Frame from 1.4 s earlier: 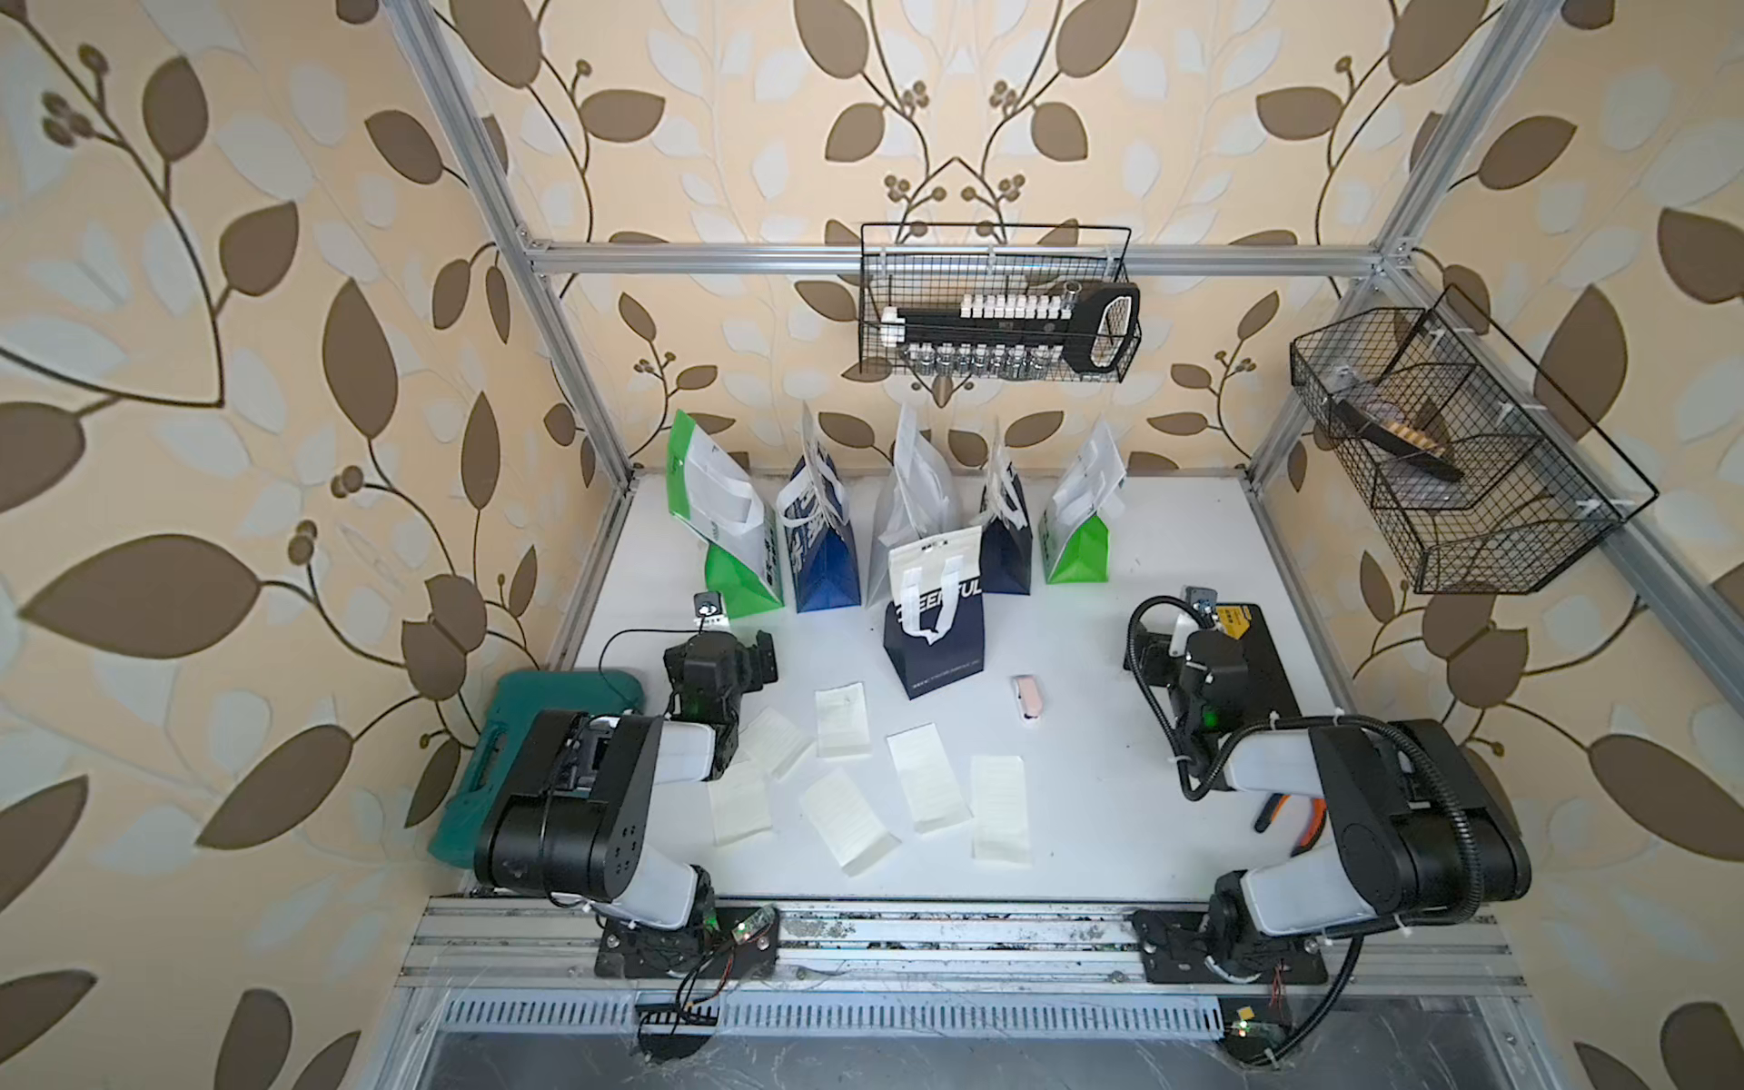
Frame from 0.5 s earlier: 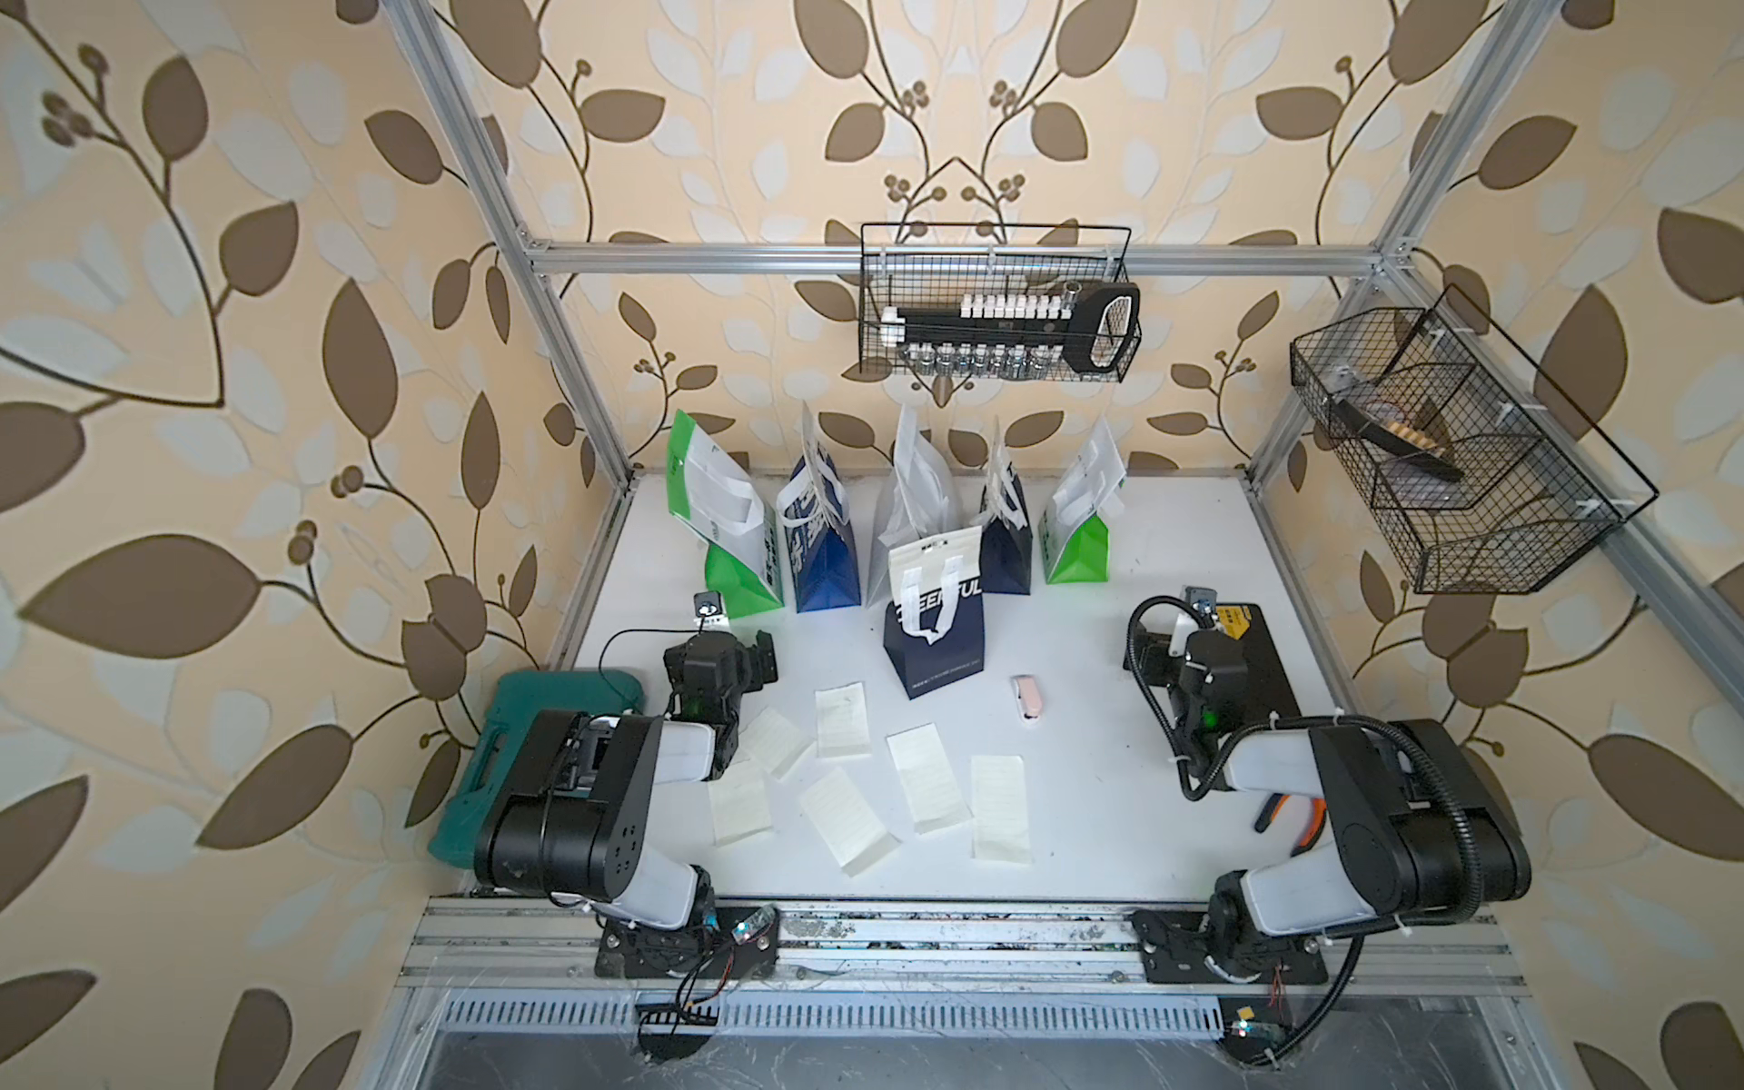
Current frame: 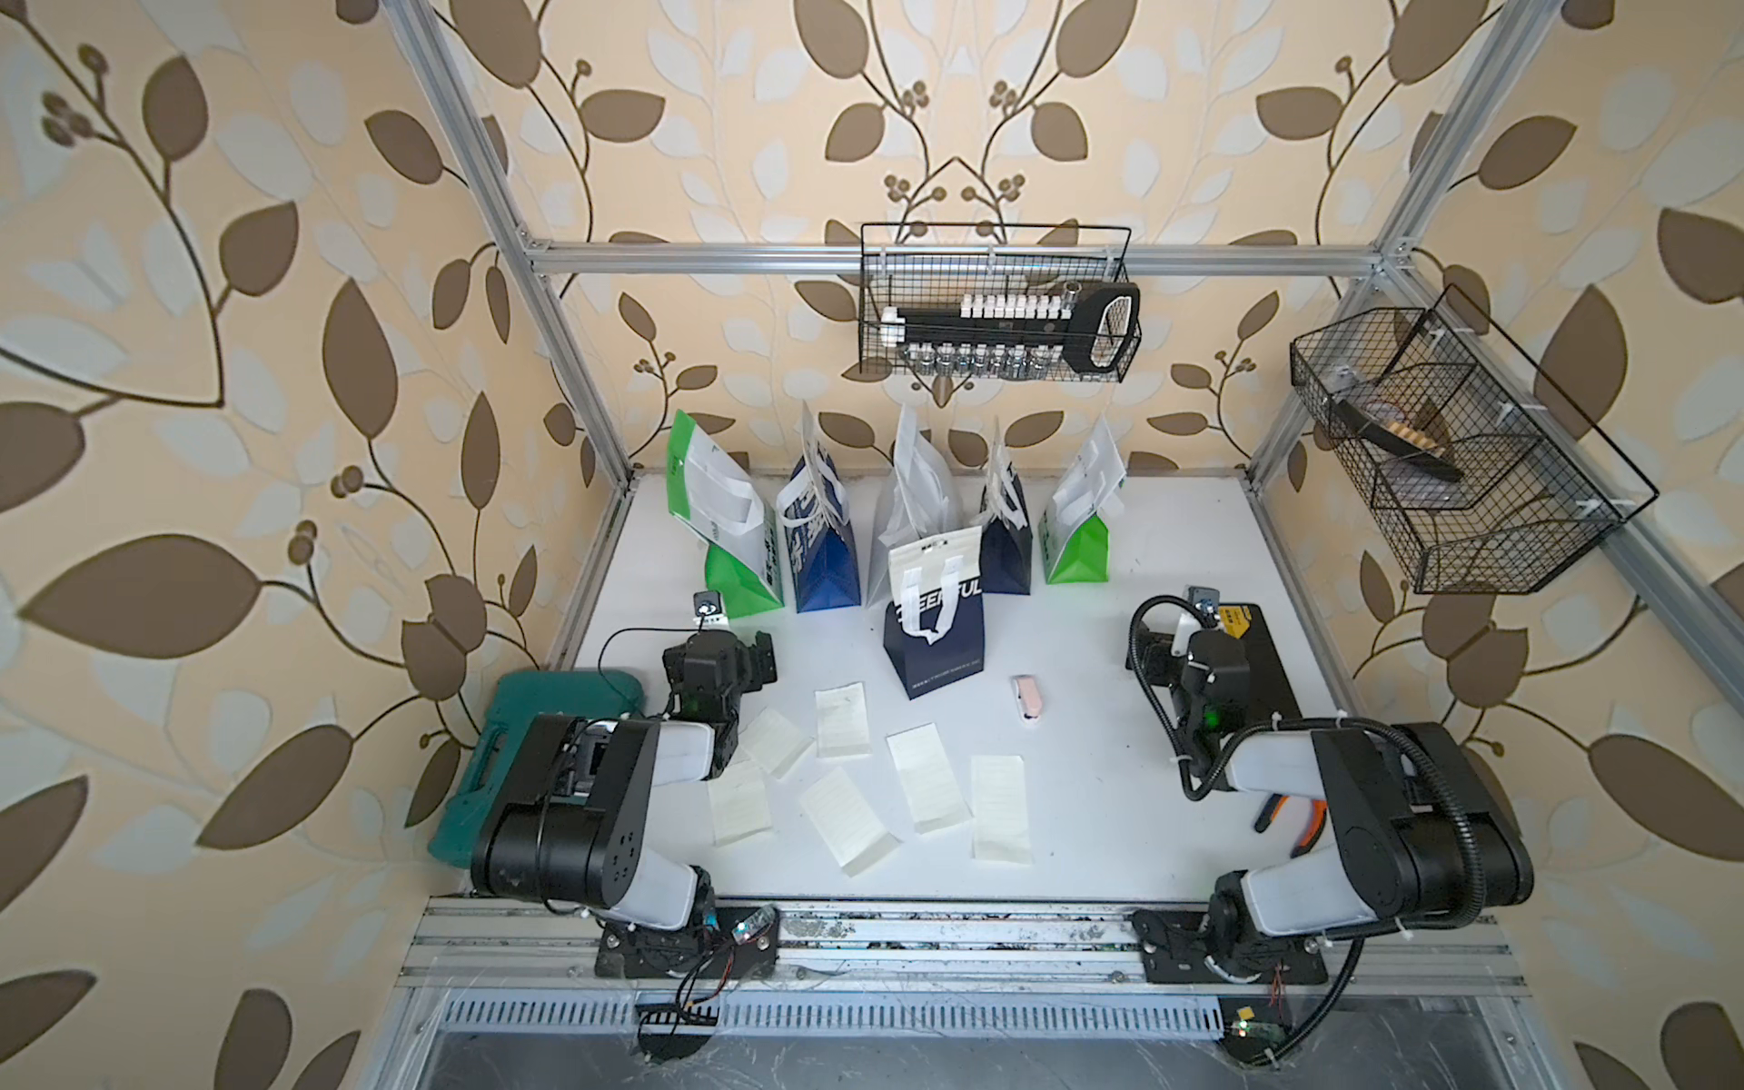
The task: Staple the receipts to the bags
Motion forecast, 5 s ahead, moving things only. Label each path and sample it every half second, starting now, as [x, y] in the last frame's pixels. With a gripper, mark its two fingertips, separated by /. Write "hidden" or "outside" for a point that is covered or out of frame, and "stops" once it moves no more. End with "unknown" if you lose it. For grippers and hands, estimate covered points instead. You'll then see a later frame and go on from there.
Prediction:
robot's left gripper: [690, 646]/[755, 637] [641, 607]/[699, 559] [715, 617]/[761, 571] [807, 696]/[851, 668] [818, 727]/[859, 700] [822, 728]/[863, 701] [835, 738]/[878, 717] [848, 761]/[894, 751] stops
robot's right gripper: [1139, 623]/[1208, 630] [1150, 571]/[1219, 596] [1053, 660]/[1106, 677] [1016, 773]/[1046, 770] [1010, 764]/[1032, 761] [1006, 758]/[1010, 757] [1018, 751]/[1020, 750] [1004, 771]/[1044, 760] [1002, 788]/[1032, 779] [994, 778]/[1004, 774] [1000, 770]/[1002, 770]

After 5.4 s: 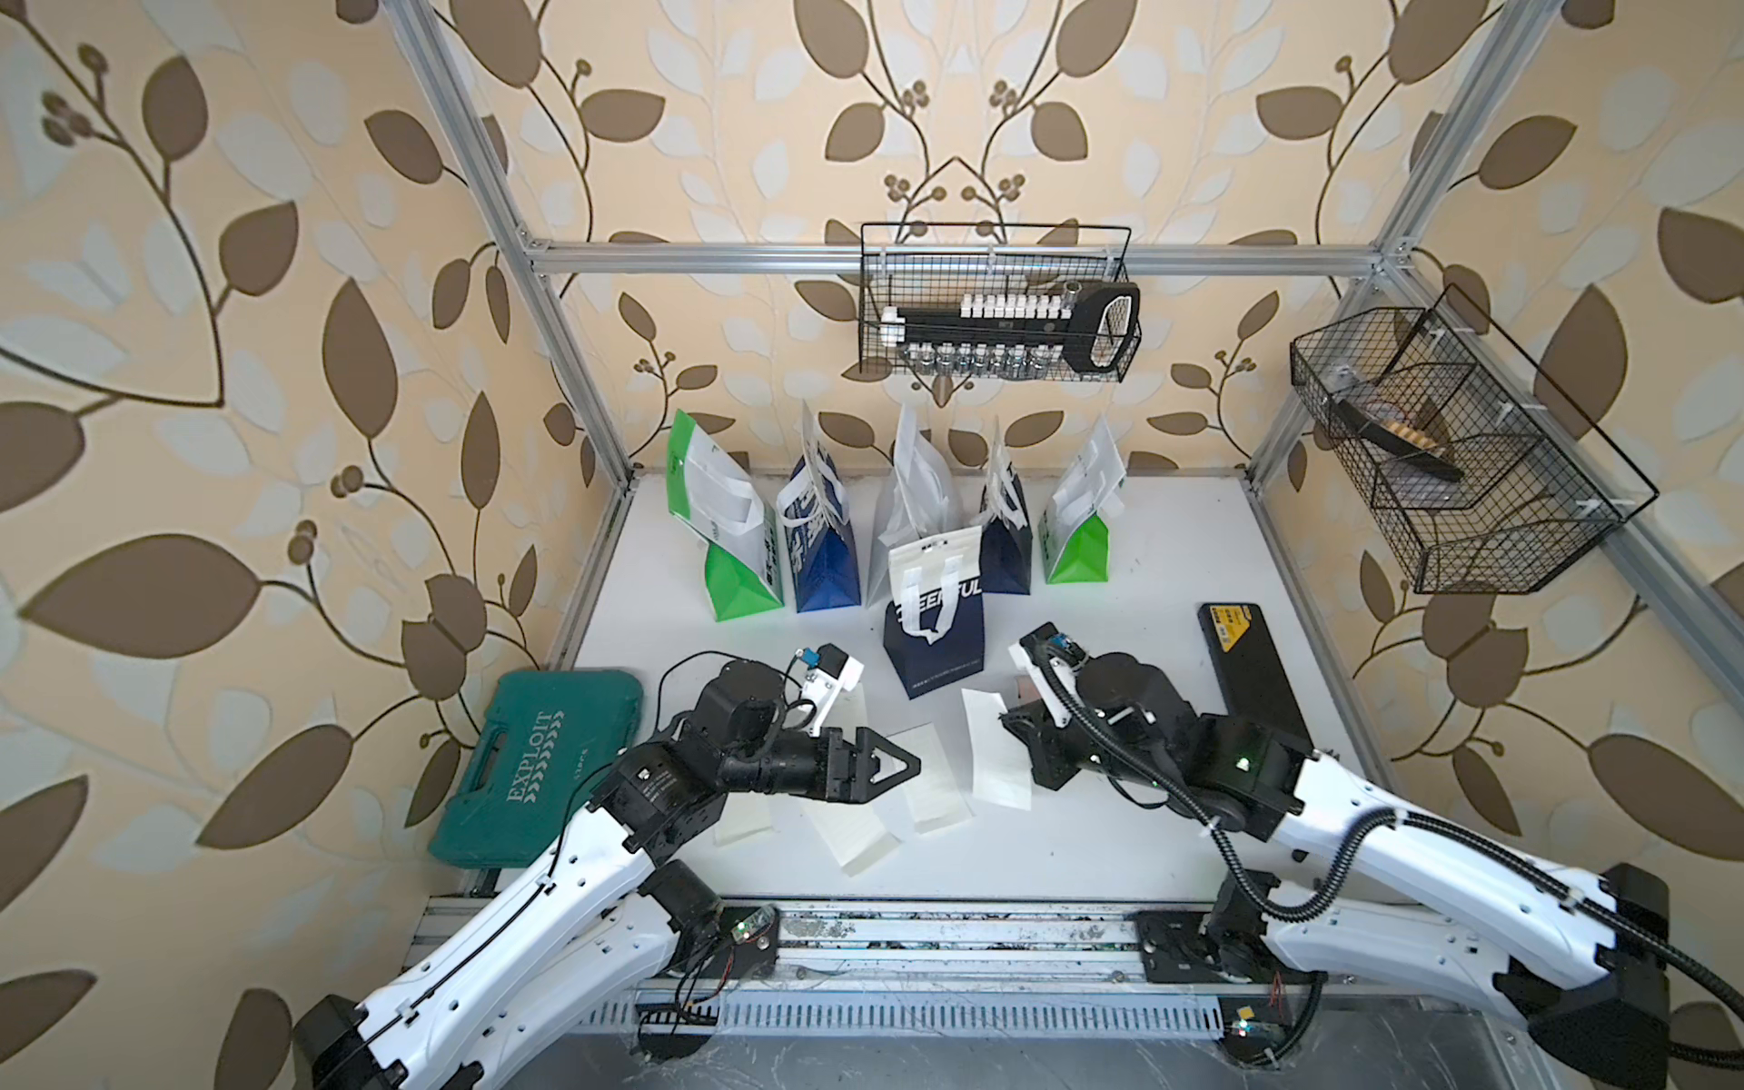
white paper receipt: [997, 749] [985, 768] [973, 787] [962, 800] [961, 823] [964, 825] [973, 800] [976, 730] [962, 643] [947, 622] [943, 602]
robot's left gripper: [880, 763]/[918, 765] [931, 730]/[949, 739] [948, 741]/[954, 745] [950, 748]/[951, 749] [950, 773]/[950, 774] [946, 774]/[947, 776] [939, 760]/[947, 778] [874, 554]/[926, 582] [890, 508]/[928, 516] [903, 512]/[932, 522] [908, 521]/[932, 529]
robot's right gripper: [1003, 723]/[1004, 722] [991, 758]/[991, 757] [981, 761]/[982, 760] [973, 782]/[991, 742] [970, 829]/[968, 779] [978, 812]/[975, 787] [975, 779]/[975, 777] [1006, 675]/[1007, 674] [967, 609]/[968, 608] [949, 581]/[950, 581] [948, 568]/[949, 567]

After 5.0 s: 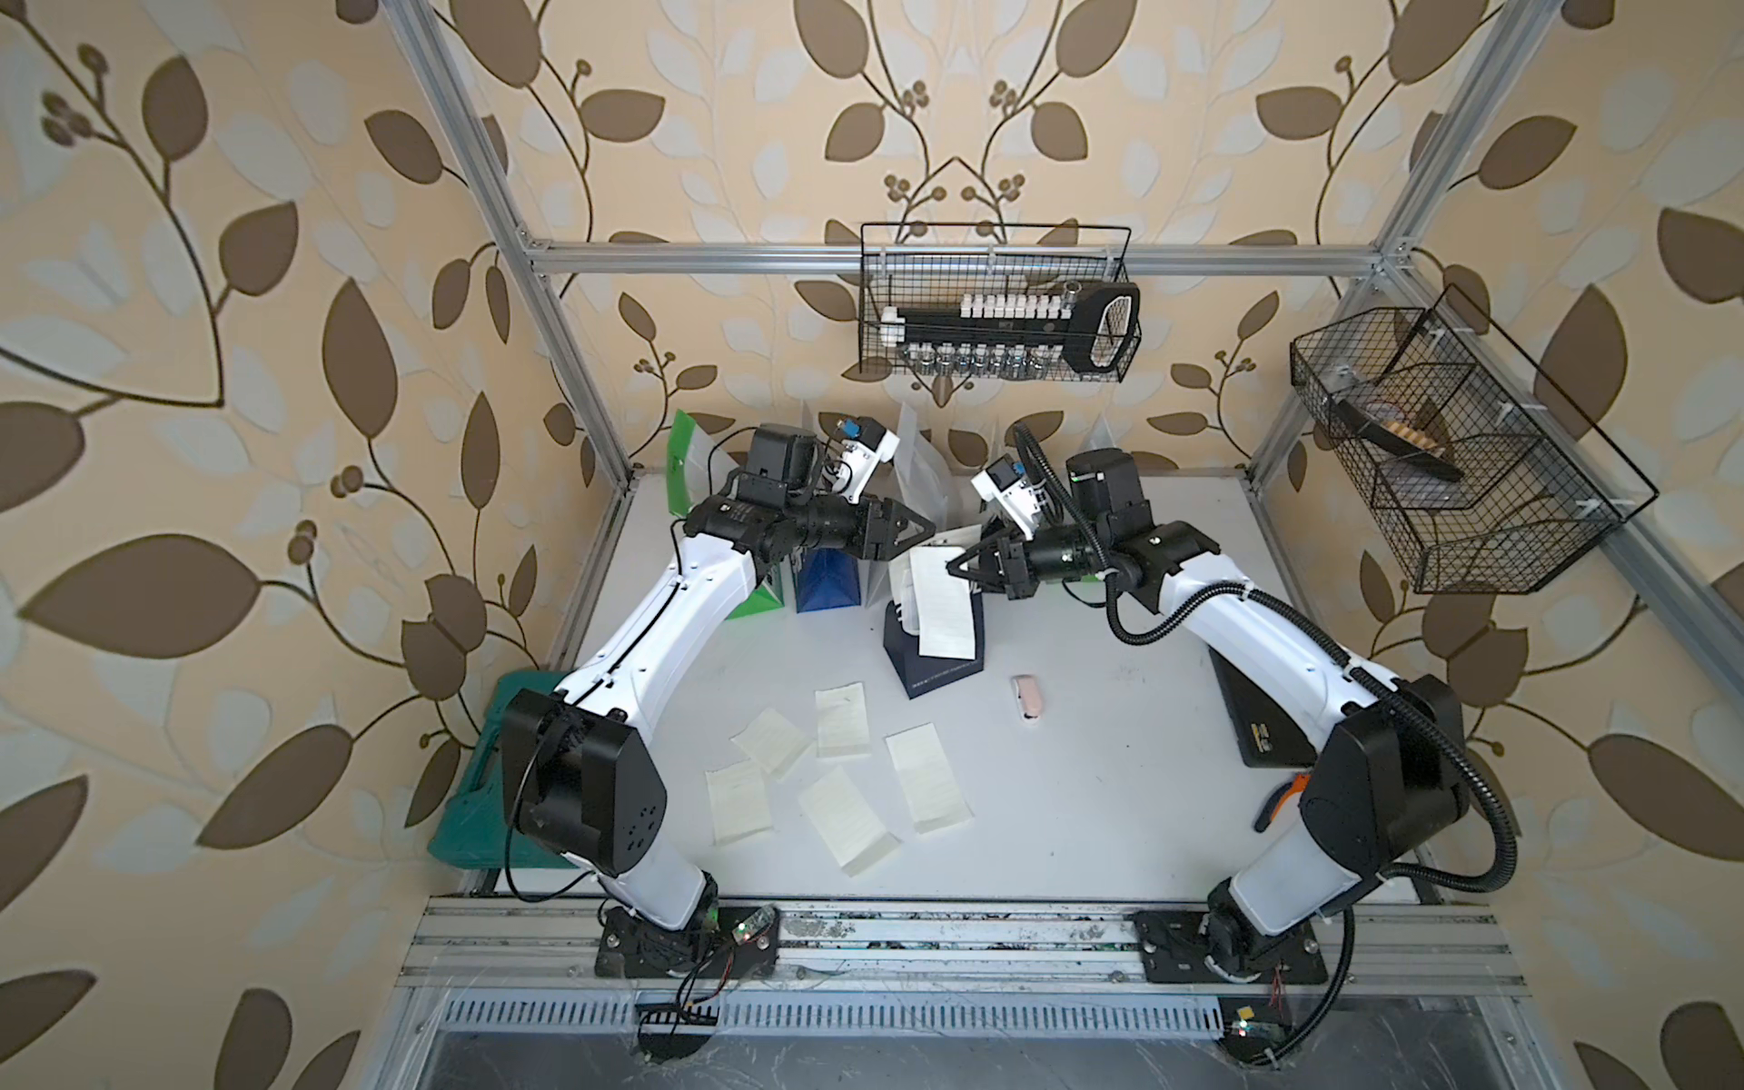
robot's right gripper: [948, 568]/[949, 567] [944, 563]/[944, 562] [944, 554]/[944, 553] [943, 554]/[944, 553] [945, 550]/[945, 550] [945, 555]/[946, 554] [945, 554]/[946, 553] [944, 550]/[945, 549] [944, 545]/[944, 544] [943, 540]/[962, 531] [1005, 526]/[1038, 521]

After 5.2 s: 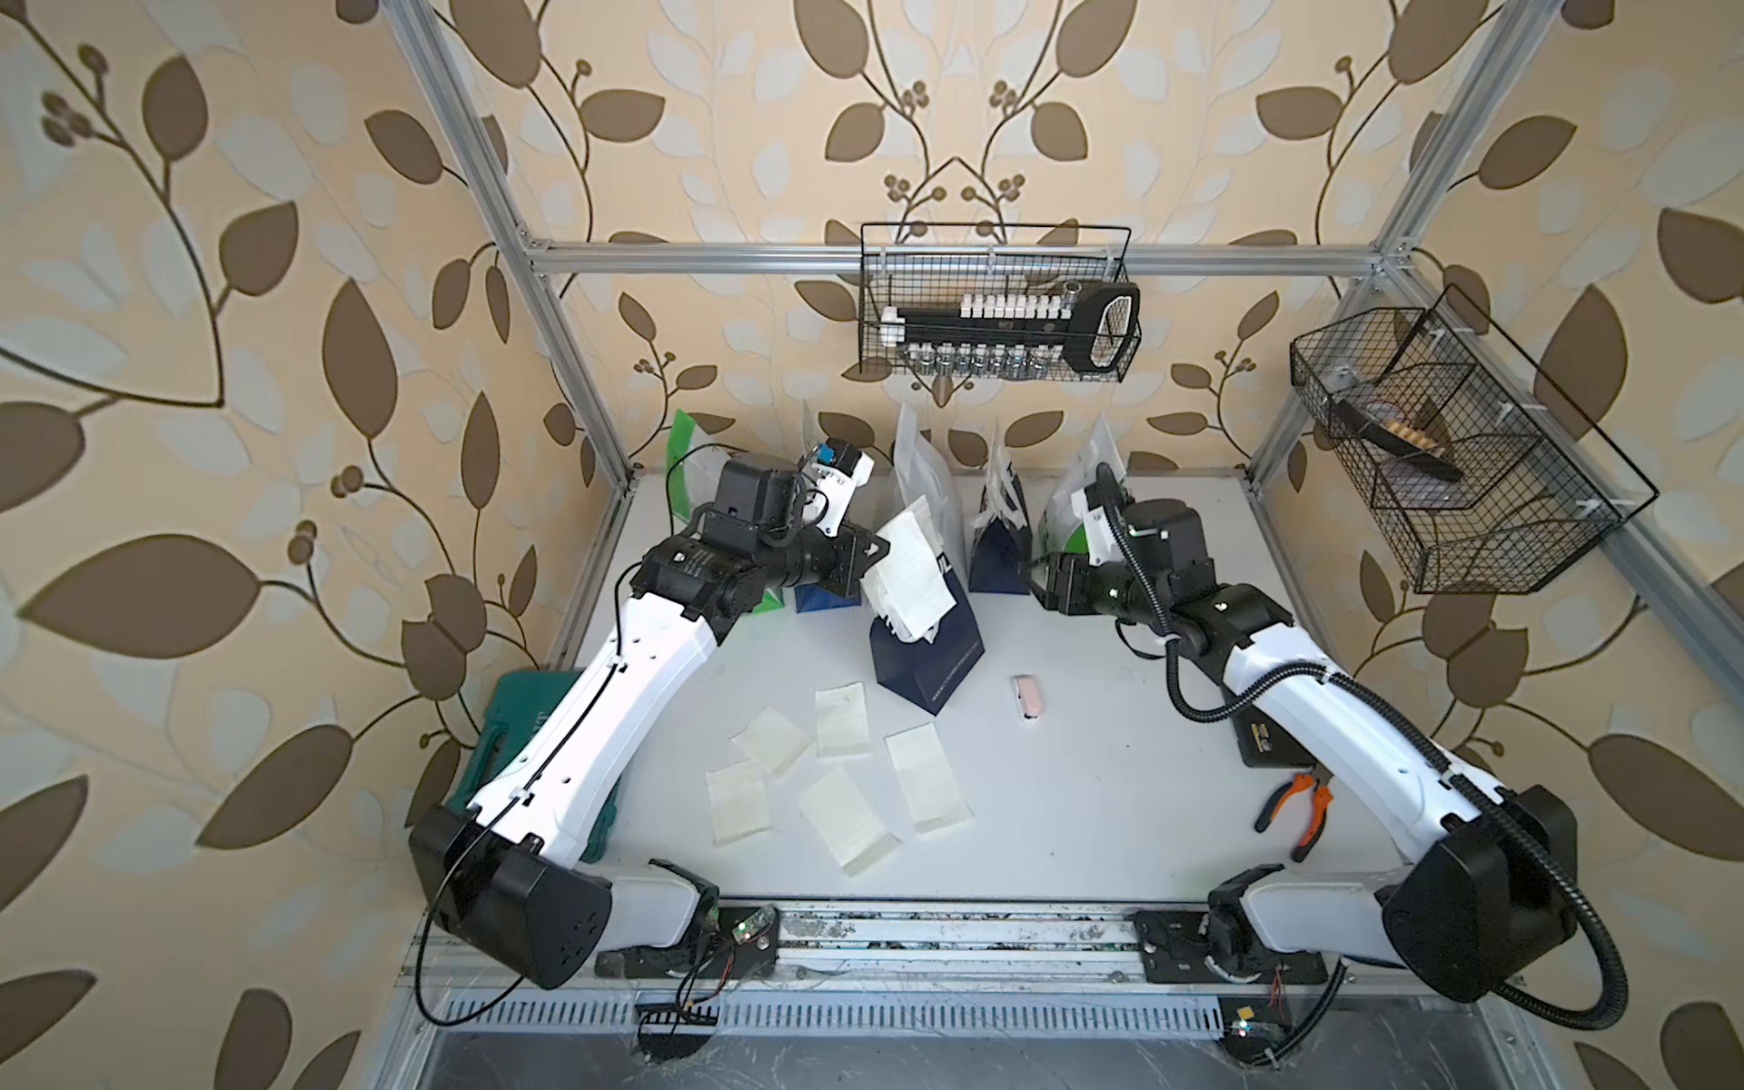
white paper receipt: [907, 583] [910, 657] [897, 670] [897, 673] [897, 673] [897, 673] [899, 676] [921, 662] stops
navy bag with white handles: [921, 621] [921, 706] [907, 717] [907, 719] [907, 719] [907, 719] [913, 722] [948, 708] [960, 706] stops
small pink stapler: [1027, 695] [1027, 695] [1027, 695] [1028, 694] [1030, 693] [1030, 692] [1030, 646] [962, 578] [902, 568] stops
robot's left gripper: [885, 548]/[887, 549] [883, 624]/[885, 625] [868, 643]/[870, 644] [867, 644]/[869, 645] [867, 644]/[869, 645] [867, 644]/[869, 645] [868, 647]/[871, 648] [879, 641]/[882, 641] stops
robot's right gripper: [1021, 572]/[1056, 573] [1018, 676]/[1056, 676] [1010, 694]/[1042, 691] [1015, 700]/[1037, 696] [1011, 689]/[1032, 685] [1015, 692]/[1031, 688] [1016, 636]/[1033, 633] [949, 568]/[965, 562] [887, 556]/[902, 550] stops

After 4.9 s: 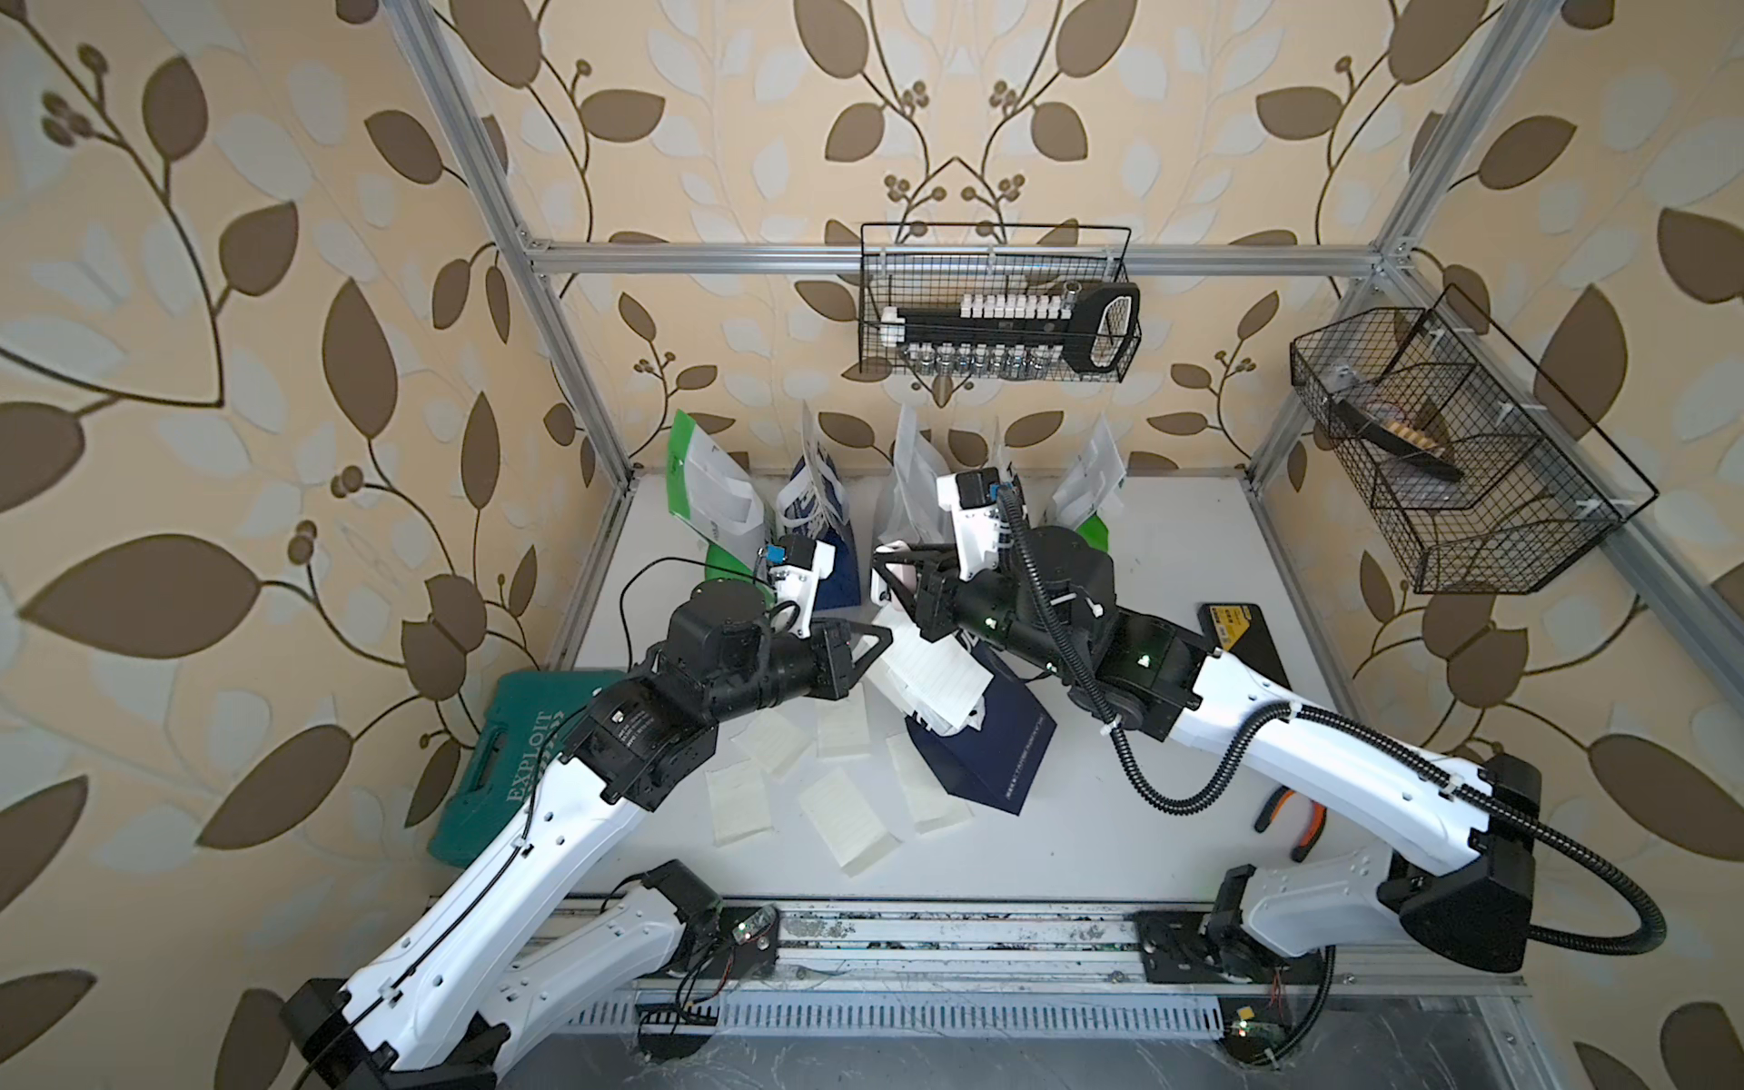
white paper receipt: [932, 659] [932, 662] [926, 664] [921, 665] [921, 670] [929, 676] [932, 673] [940, 707] [949, 740] stops
navy bag with white handles: [965, 706] [962, 711] [955, 711] [948, 711] [943, 711] [951, 711] [956, 706] [964, 743] [971, 780] stops
small pink stapler: [891, 570] [888, 570] [887, 578] [886, 586] [891, 597] [902, 602] [899, 616] [916, 642] [933, 669] stops
robot's left gripper: [886, 634]/[888, 634] [886, 638]/[888, 638] [882, 636]/[884, 636] [880, 638]/[882, 638] [883, 638]/[885, 639] [890, 642]/[892, 643] [894, 642]/[896, 643] [912, 656]/[914, 658] [924, 692]/[925, 694] stops
robot's right gripper: [877, 559]/[893, 554] [875, 561]/[891, 555] [870, 568]/[887, 562] [873, 584]/[890, 577] [877, 594]/[894, 586] [886, 598]/[904, 589] [891, 625]/[926, 606] [967, 635]/[1003, 596] [956, 706]/[966, 640] [938, 727]/[934, 667] [932, 703]/[930, 686]

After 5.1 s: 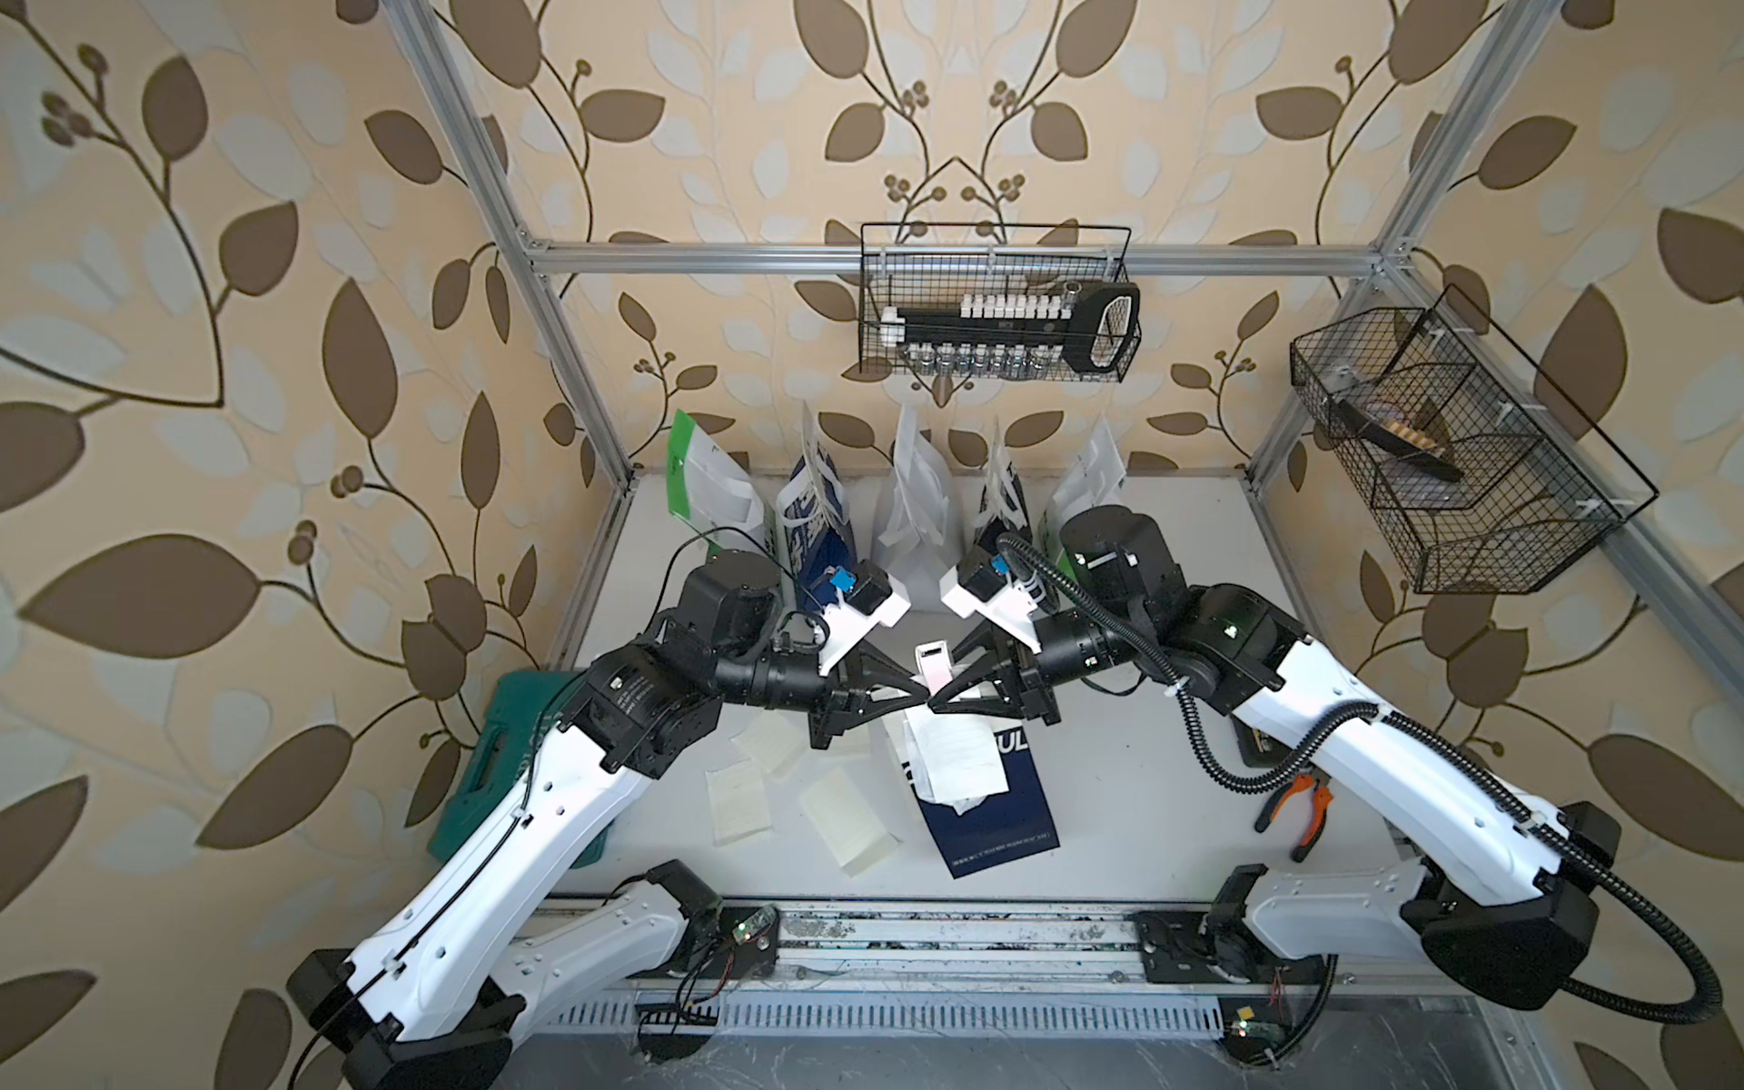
white paper receipt: [951, 744] [956, 733] [970, 703] [962, 697] [962, 695] [967, 695] [948, 677] [939, 670] [944, 668] [993, 648] [1123, 613]
navy bag with white handles: [970, 777] [976, 763] [978, 738] [976, 733] [977, 731] [978, 733] [953, 712] [942, 703] [946, 700] [991, 681] [1108, 648]
small pink stapler: [935, 670] [935, 662] [956, 635] [951, 627] [956, 610] [970, 586] [1060, 693] [1095, 750] [1095, 771] stops
robot's left gripper: [926, 692]/[927, 694] [926, 676]/[926, 679] [940, 656]/[942, 658] [939, 650]/[940, 652] [939, 651]/[941, 653] [938, 652]/[940, 653] [916, 640]/[918, 641] [906, 637]/[909, 638] [907, 637]/[910, 638] [936, 618]/[939, 619] [1106, 581]/[1109, 582]
robot's right gripper: [931, 702]/[930, 684] [949, 679]/[960, 614] [950, 641]/[978, 603] [934, 638]/[970, 602] [937, 624]/[954, 609] [956, 585]/[974, 574] [1084, 650]/[1103, 648] [1084, 767]/[1101, 767] [1073, 760]/[1112, 762] [1099, 668]/[1148, 675] [1213, 626]/[1271, 641]

